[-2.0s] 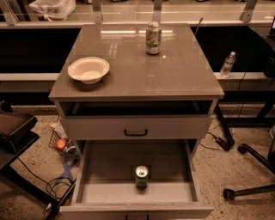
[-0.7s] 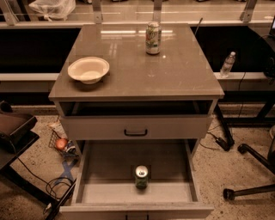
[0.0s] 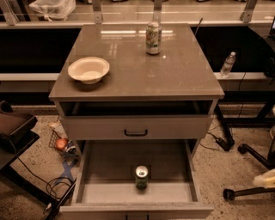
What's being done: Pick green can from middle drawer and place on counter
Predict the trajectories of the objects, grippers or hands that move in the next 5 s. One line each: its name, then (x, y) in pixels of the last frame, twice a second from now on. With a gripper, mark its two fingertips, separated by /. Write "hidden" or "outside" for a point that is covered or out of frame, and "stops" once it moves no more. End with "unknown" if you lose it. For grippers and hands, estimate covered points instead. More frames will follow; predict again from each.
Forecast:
robot gripper: (254, 182)/(273, 110) (244, 186)/(261, 117) (226, 183)/(244, 119) (192, 181)/(209, 129) (171, 186)/(190, 141) (166, 189)/(183, 147) (161, 187)/(177, 146) (157, 188)/(169, 147) (152, 190)/(161, 149) (145, 193)/(154, 152) (137, 187)/(141, 158)

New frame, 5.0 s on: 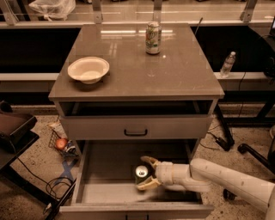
dark green can: (141, 177) (140, 176) (141, 173) (154, 157) (168, 135) (181, 109) (194, 84) (194, 66) (185, 62) (176, 63) (173, 63)
robot gripper: (137, 187)/(141, 158) (132, 181)/(135, 162) (132, 174)/(135, 160) (147, 155)/(149, 142) (161, 129)/(162, 118) (174, 100)/(176, 91) (187, 70)/(190, 63) (187, 52)/(191, 45) (176, 50)/(182, 41) (166, 53)/(172, 42) (162, 55)/(169, 43)

